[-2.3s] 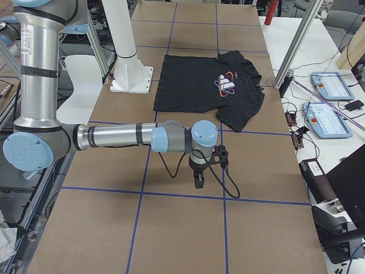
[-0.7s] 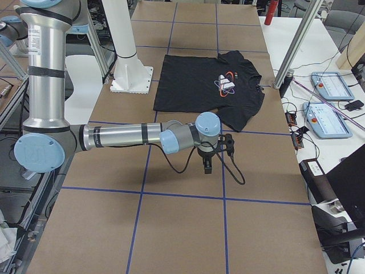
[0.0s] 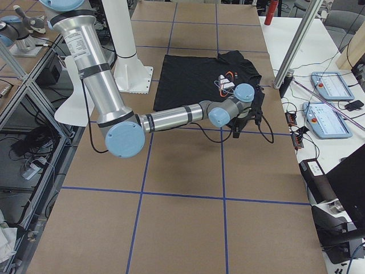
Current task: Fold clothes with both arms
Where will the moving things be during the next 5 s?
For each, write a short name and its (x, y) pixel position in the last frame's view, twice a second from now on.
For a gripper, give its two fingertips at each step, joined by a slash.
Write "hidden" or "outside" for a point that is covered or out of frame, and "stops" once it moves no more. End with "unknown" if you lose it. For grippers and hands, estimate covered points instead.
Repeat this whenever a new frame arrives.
robot's left gripper: outside outside outside outside outside outside outside outside outside outside (220, 7)/(217, 10)
robot's right gripper: (235, 122)/(235, 136) (248, 115)/(245, 128) (246, 118)/(243, 130) (243, 123)/(241, 133) (242, 125)/(240, 133) (240, 129)/(240, 129) (239, 111)/(238, 111) (239, 94)/(239, 94) (239, 90)/(238, 90) (236, 88)/(236, 89) (233, 77)/(230, 87)

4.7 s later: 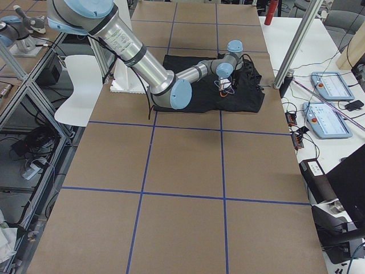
robot's left gripper: outside/(210, 2) (224, 13)/(222, 16) (236, 33)/(233, 36) (238, 41)/(235, 44) (238, 46)/(237, 48) (238, 48)/(237, 49) (238, 49)/(237, 51) (238, 50)/(237, 52) (238, 51)/(237, 52) (238, 51)/(238, 51) (240, 50)/(240, 50)
robot's right gripper: (236, 84)/(235, 88) (229, 76)/(226, 87) (221, 78)/(218, 90) (219, 77)/(216, 89) (218, 79)/(215, 91) (217, 80)/(214, 92) stops

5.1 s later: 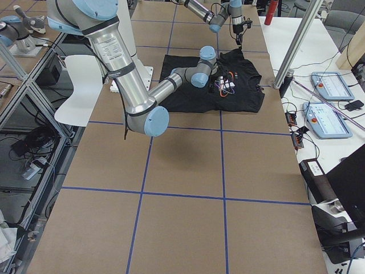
robot's left gripper: (240, 50)/(240, 50) (239, 56)/(239, 56) (241, 60)/(241, 60) (243, 62)/(243, 62) (244, 62)/(244, 64) (242, 58)/(243, 61) (235, 58)/(235, 61) (227, 59)/(227, 61) (221, 59)/(221, 61) (214, 54)/(214, 55) (208, 47)/(208, 49)
robot's right gripper: (215, 81)/(213, 92) (215, 83)/(212, 95) (215, 84)/(212, 95) (214, 85)/(211, 96) (214, 85)/(212, 97) (211, 87)/(208, 99) (209, 88)/(206, 100) (209, 88)/(206, 100) (209, 89)/(205, 101) (205, 91)/(201, 104) (190, 99)/(182, 110)

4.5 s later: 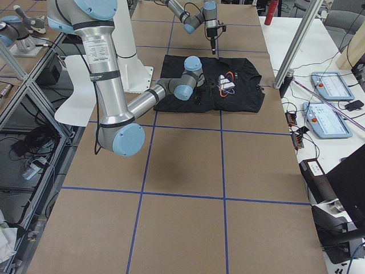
robot's left gripper: (214, 53)/(214, 55) (208, 47)/(208, 48) (207, 47)/(206, 48) (198, 47)/(197, 47) (194, 48)/(192, 48) (192, 48)/(191, 49) (191, 48)/(190, 48) (179, 50)/(180, 51) (169, 51)/(172, 53) (167, 53)/(169, 56) (166, 54)/(168, 57)
robot's right gripper: (204, 92)/(200, 104) (189, 100)/(181, 110) (173, 102)/(164, 112) (163, 103)/(154, 112) (158, 105)/(151, 113) (156, 107)/(152, 112) (154, 108)/(152, 111) (153, 106)/(153, 106) stops

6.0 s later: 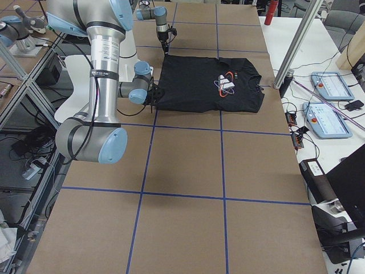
black printed t-shirt: (212, 84) (211, 83) (211, 84) (210, 84) (212, 84) (219, 82) (223, 82) (225, 82) stops
robot's left gripper: (166, 56)/(167, 57) (166, 55)/(166, 55) (161, 46)/(161, 46) (166, 39)/(166, 39) (193, 39)/(193, 39) (215, 34)/(216, 34) (225, 37)/(225, 37) (235, 44)/(235, 44) (241, 47)/(241, 47) (240, 47)/(245, 47) (239, 45)/(244, 45)
robot's right gripper: (151, 105)/(151, 105) (151, 104)/(151, 104) (147, 99)/(147, 100) (153, 94)/(153, 94) (185, 92)/(185, 92) (215, 93)/(215, 93) (231, 95)/(231, 95) (242, 98)/(242, 98) (247, 103)/(244, 106) (250, 93)/(241, 102) (225, 96)/(217, 106)

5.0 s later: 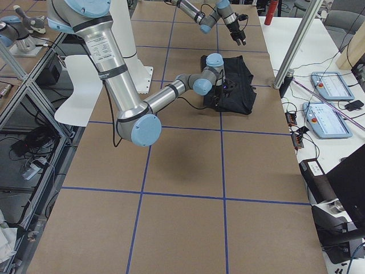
robot's right gripper: (227, 96)/(219, 106) (211, 97)/(202, 107) (205, 98)/(198, 107) (205, 100)/(199, 108) (206, 101)/(202, 107) (207, 103)/(203, 108) (205, 105)/(205, 105) (204, 104)/(204, 104) (206, 104)/(205, 105) (210, 100)/(203, 109) (212, 99)/(204, 108)

